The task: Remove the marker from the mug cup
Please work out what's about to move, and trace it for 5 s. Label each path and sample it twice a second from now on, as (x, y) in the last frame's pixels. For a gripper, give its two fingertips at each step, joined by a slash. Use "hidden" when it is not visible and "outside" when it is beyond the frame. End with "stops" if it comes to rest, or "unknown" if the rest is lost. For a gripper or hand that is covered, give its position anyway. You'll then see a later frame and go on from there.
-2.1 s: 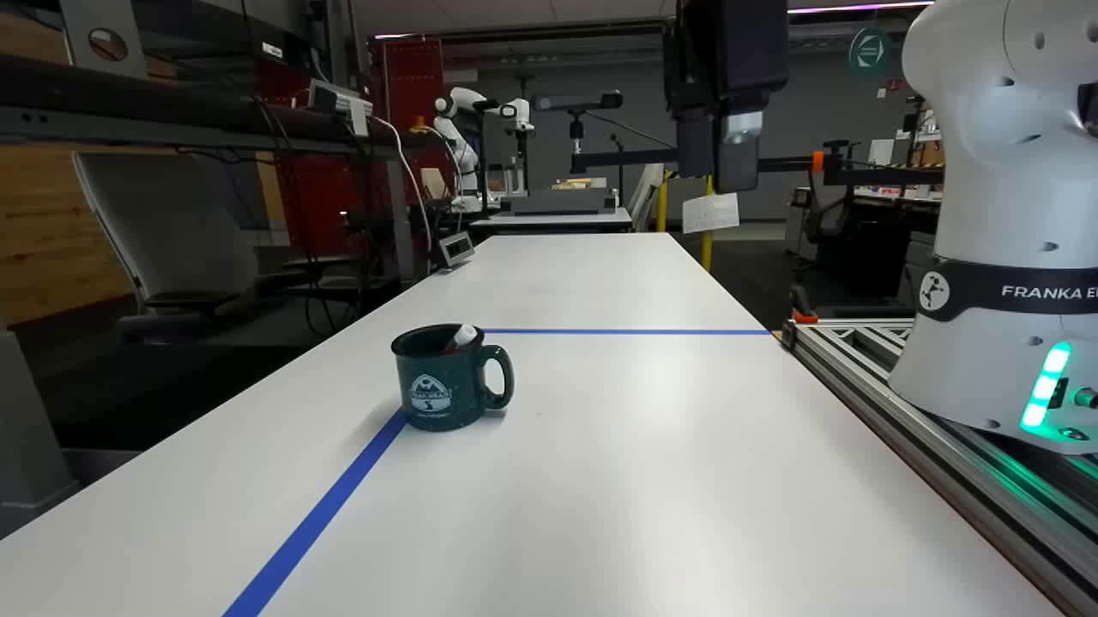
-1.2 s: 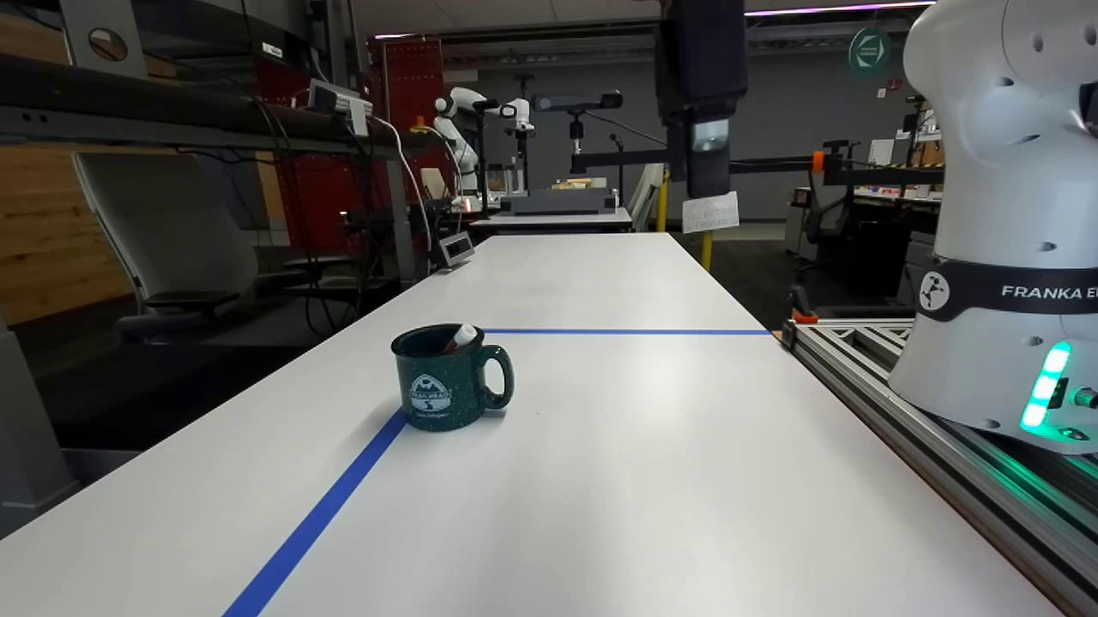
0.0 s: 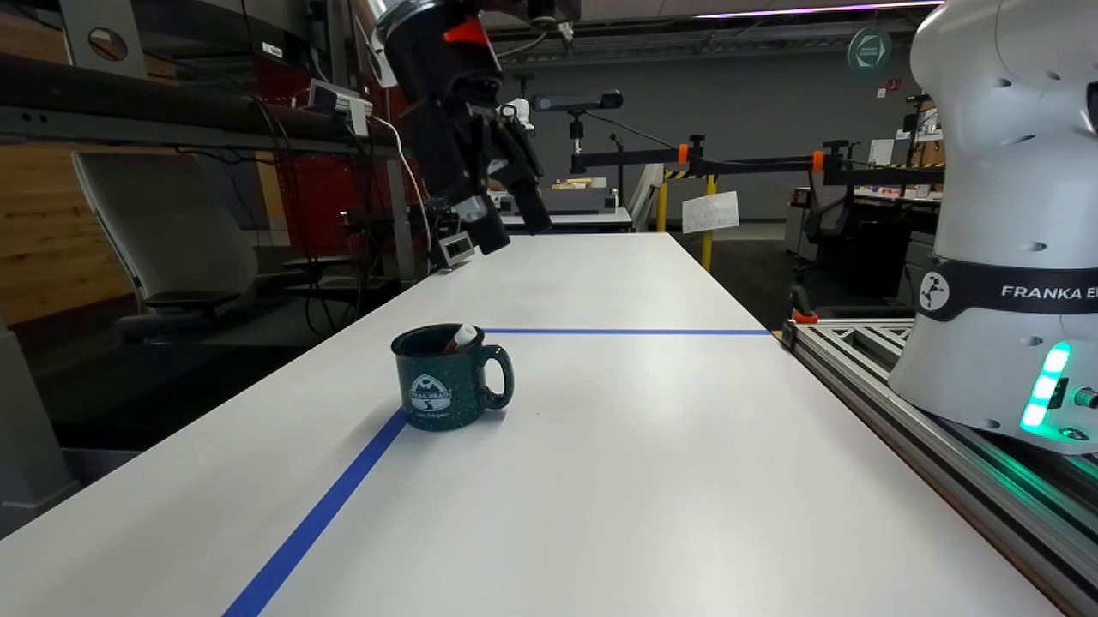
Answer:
gripper: (540, 232)/(501, 249) (514, 240)/(466, 258) (514, 262)/(469, 281) (510, 287)/(468, 308) (510, 288)/(469, 311) (503, 289)/(464, 311) (478, 296)/(441, 315) (457, 324)/(435, 337) (451, 335)/(437, 345) (456, 345)/(441, 356) (456, 357)/(449, 362)

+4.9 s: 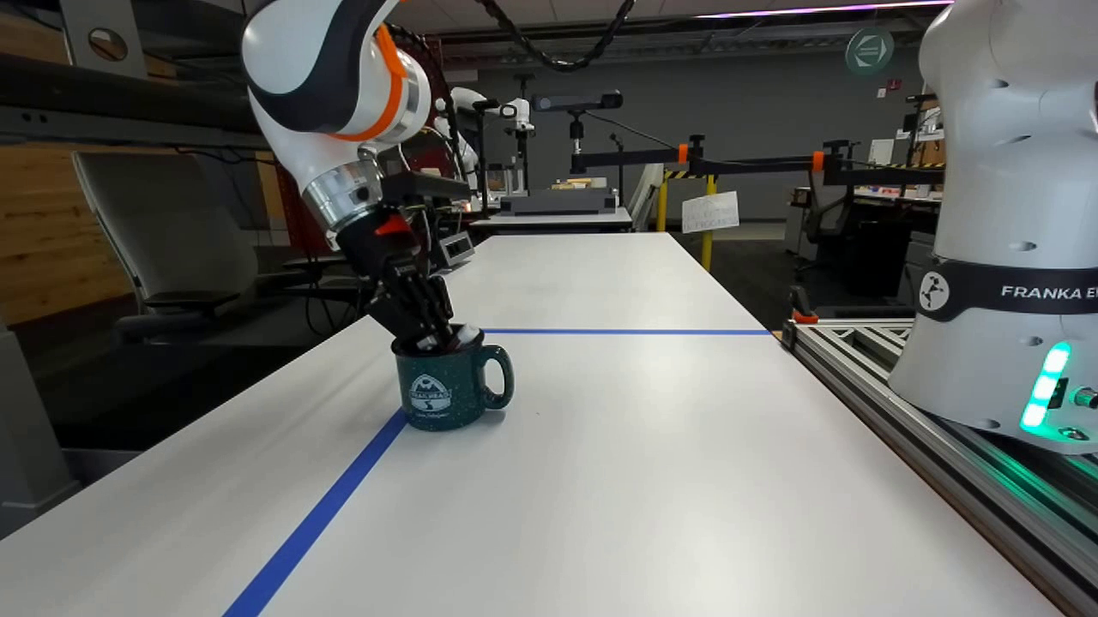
white marker with orange-brown cap: (441, 367) (443, 337) (461, 288) (493, 290) (515, 337) (532, 375) (537, 396) (542, 416) (541, 421) (536, 417) (531, 414)
gripper: (456, 357)/(449, 363) (456, 336)/(449, 340) (467, 267)/(463, 269) (509, 283)/(513, 284) (529, 326)/(537, 328) (539, 378)/(549, 382) (548, 417)/(558, 422) (540, 409)/(574, 426) (540, 353)/(577, 383) (579, 316)/(592, 350) (585, 314)/(586, 346)

